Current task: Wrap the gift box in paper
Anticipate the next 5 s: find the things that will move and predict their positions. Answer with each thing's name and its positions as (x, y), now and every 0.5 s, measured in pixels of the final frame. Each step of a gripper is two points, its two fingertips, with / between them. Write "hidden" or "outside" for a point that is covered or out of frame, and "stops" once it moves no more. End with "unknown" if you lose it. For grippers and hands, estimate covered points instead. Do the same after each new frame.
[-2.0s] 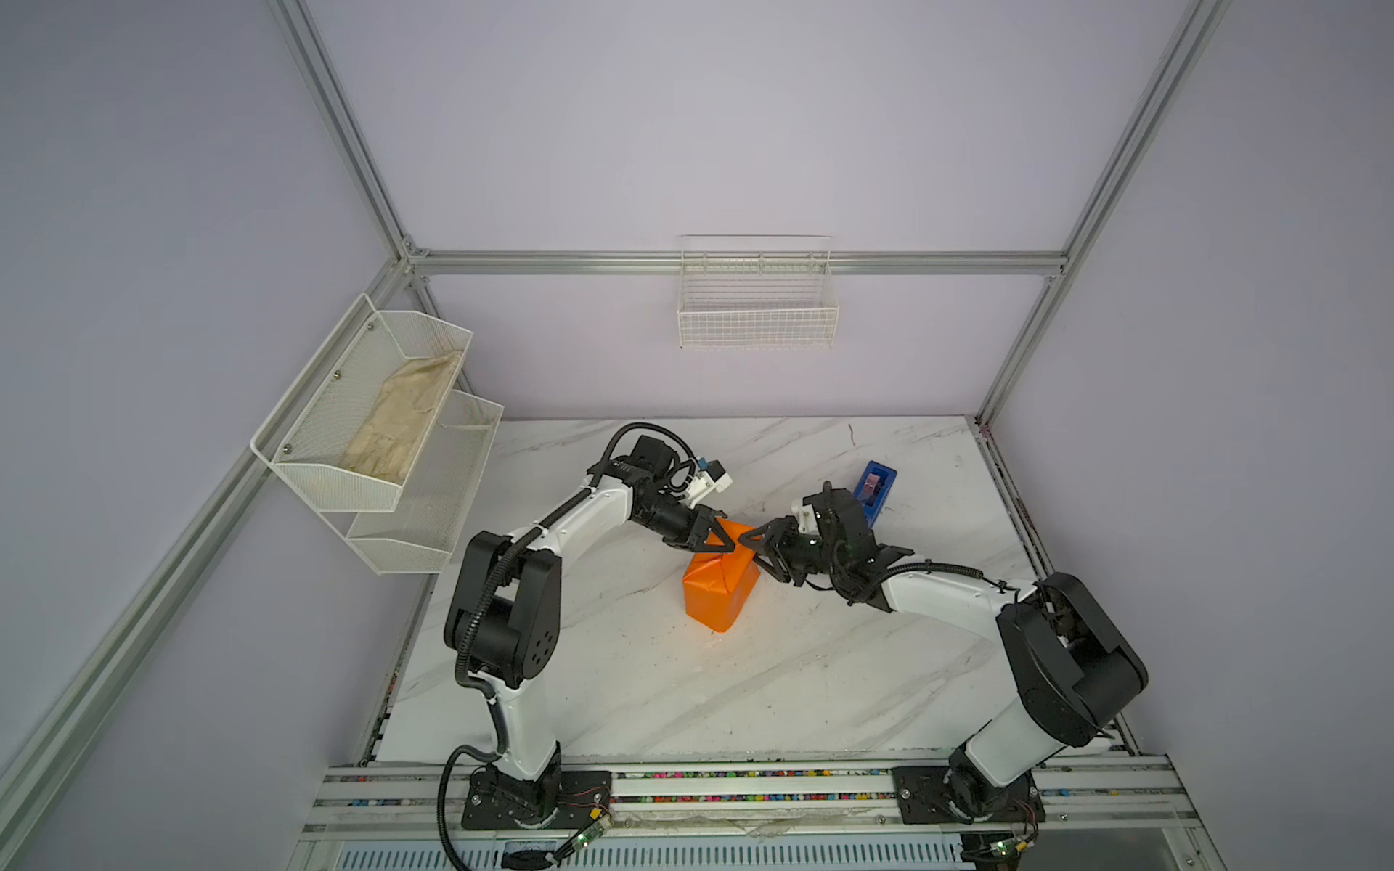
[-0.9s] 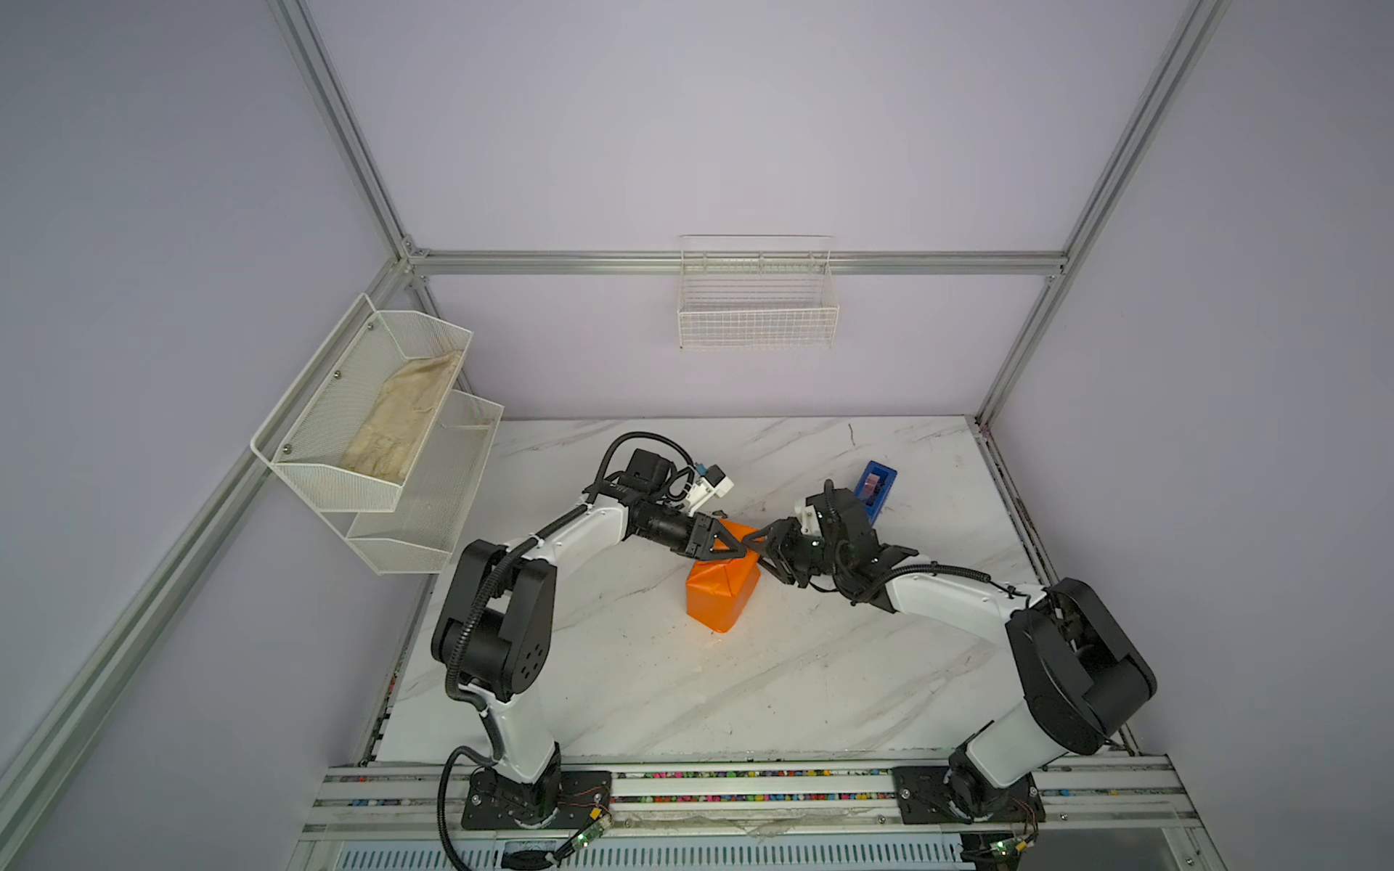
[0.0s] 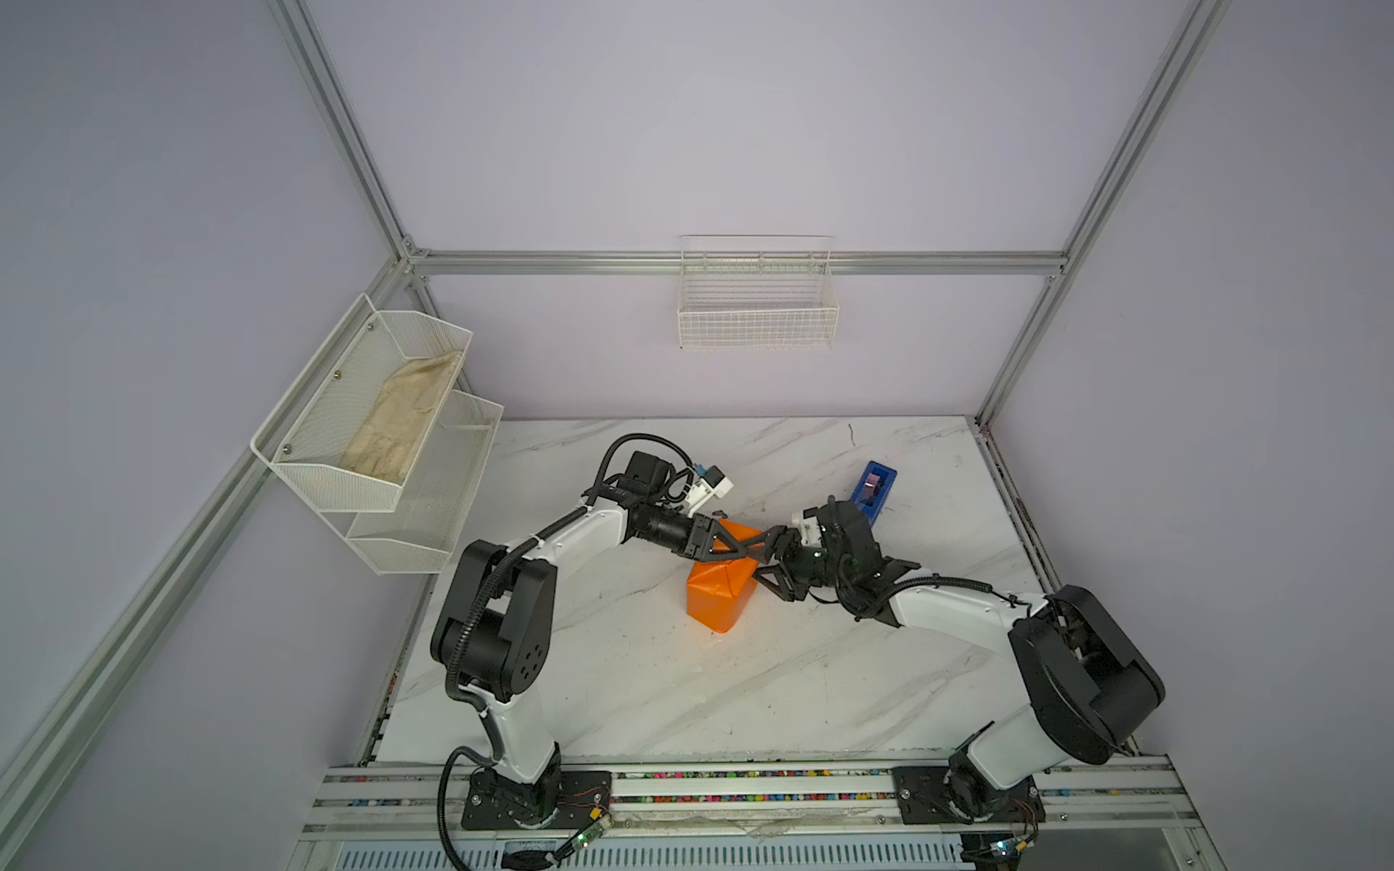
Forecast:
robot's left gripper: (738, 556)/(745, 556) (738, 556)/(744, 556) (737, 555)/(743, 555) (725, 544)/(736, 542) (696, 552)/(711, 552) (698, 557)/(712, 557) (704, 563)/(715, 561) stops
robot's right gripper: (738, 548)/(751, 574) (735, 555)/(745, 574) (736, 562)/(744, 576) (735, 562)/(742, 575) (735, 562)/(742, 574) (734, 561)/(742, 573) (742, 556)/(754, 570) (760, 525)/(772, 534) (727, 551)/(730, 553) stops

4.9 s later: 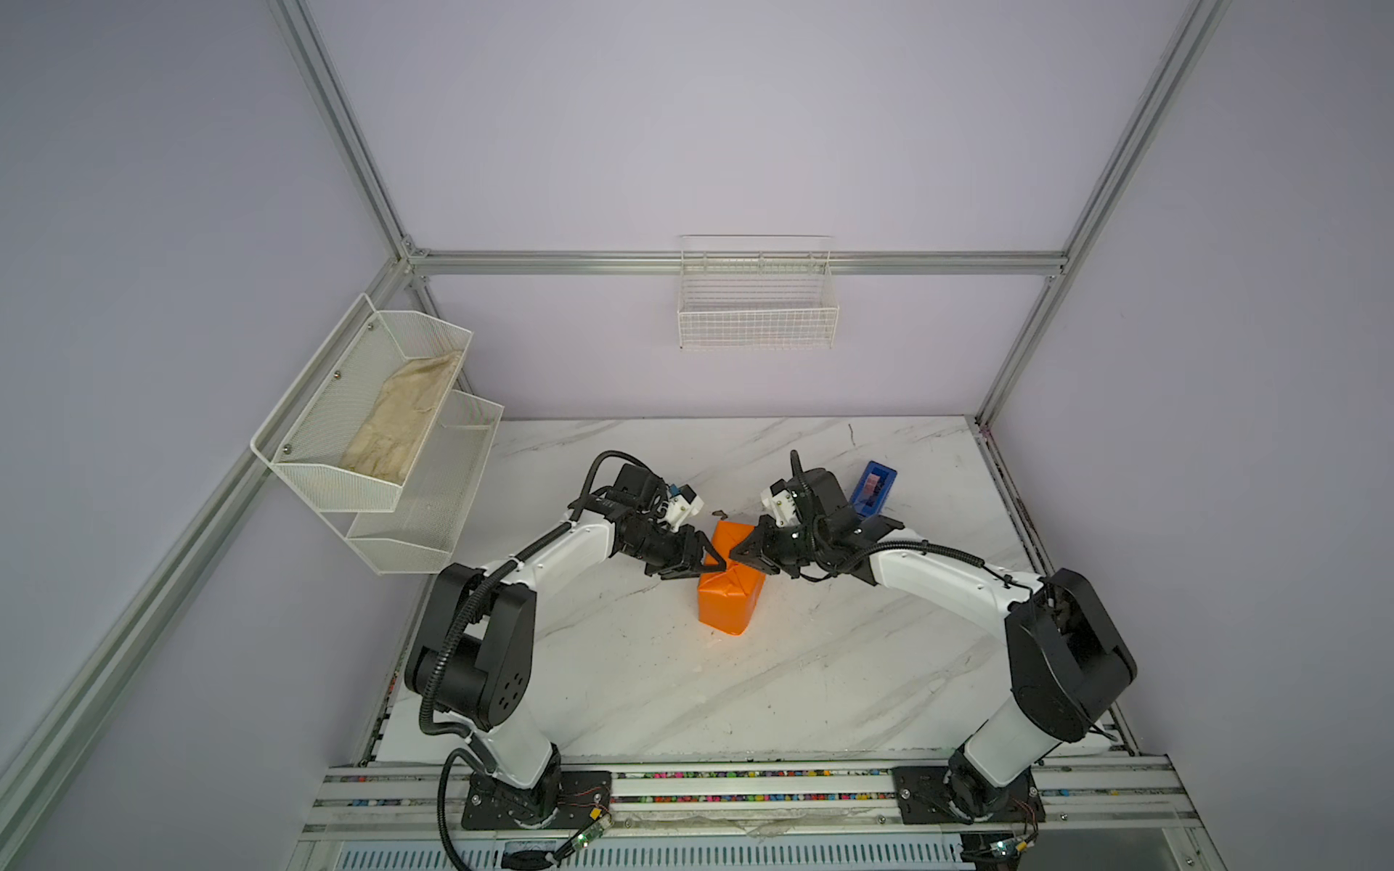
robot's right gripper: (733, 554)/(735, 555) (733, 554)/(735, 555) (733, 554)/(735, 555) (731, 550)/(736, 553) (832, 483)/(839, 491) (867, 498)/(871, 511) (858, 499)/(859, 501) (852, 494)/(853, 495) (842, 540)/(842, 541) (858, 563)/(859, 564) (798, 512)/(799, 512)

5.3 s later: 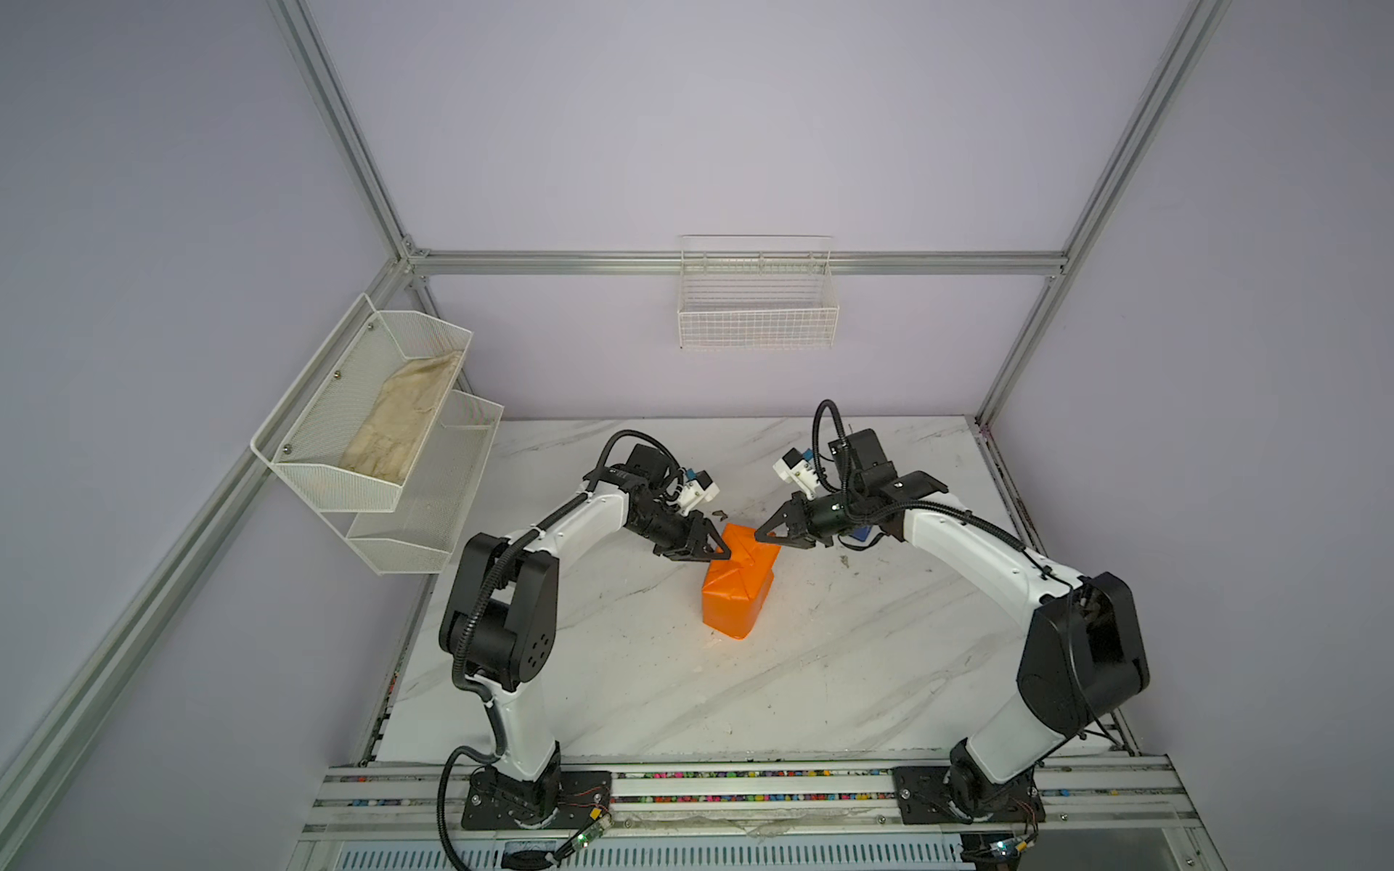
robot's left gripper: (717, 560)/(729, 559) (719, 561)/(730, 560) (719, 561)/(730, 560) (717, 557)/(731, 556) (720, 528)/(739, 526) (726, 537)/(744, 535) (725, 545)/(744, 545) stops
robot's right gripper: (756, 537)/(757, 537) (740, 563)/(741, 563) (744, 567)/(744, 568) (745, 568)/(746, 568) (745, 568)/(746, 568) (745, 568)/(746, 568) (745, 569)/(746, 569) (742, 569)/(754, 572) (765, 556)/(766, 556) (739, 555)/(740, 556) (749, 586)/(750, 586)

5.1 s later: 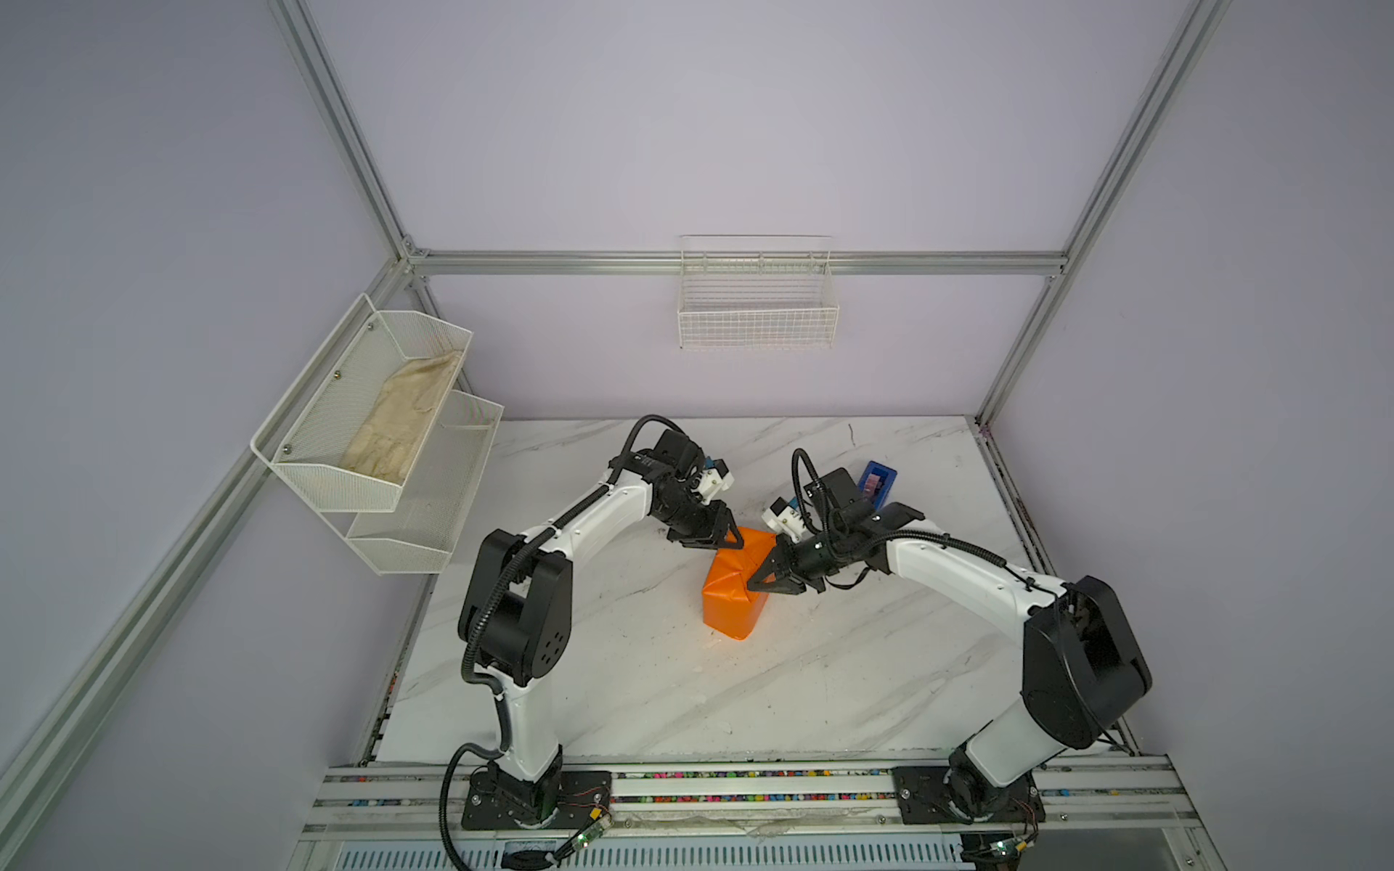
orange wrapped gift box: (740, 581) (740, 581) (734, 587) (724, 596) (718, 590) (715, 577) (714, 562) (723, 533) stops
robot's left gripper: (724, 549)/(741, 549) (724, 549)/(740, 549) (715, 545)/(732, 545) (668, 578)/(685, 576) (647, 563)/(668, 559) (674, 585)/(693, 581) (680, 560)/(697, 555) (682, 536)/(701, 530) (584, 500)/(630, 488) (520, 531)/(573, 523) (531, 544)/(584, 539)
robot's right gripper: (750, 588)/(751, 589) (755, 586)/(756, 586) (764, 581)/(765, 581) (792, 598)/(793, 599) (777, 597)/(788, 605) (743, 600)/(759, 614) (742, 546)/(753, 557) (753, 513)/(763, 523) (845, 463)/(884, 486) (908, 507)/(958, 524) (896, 506)/(946, 517)

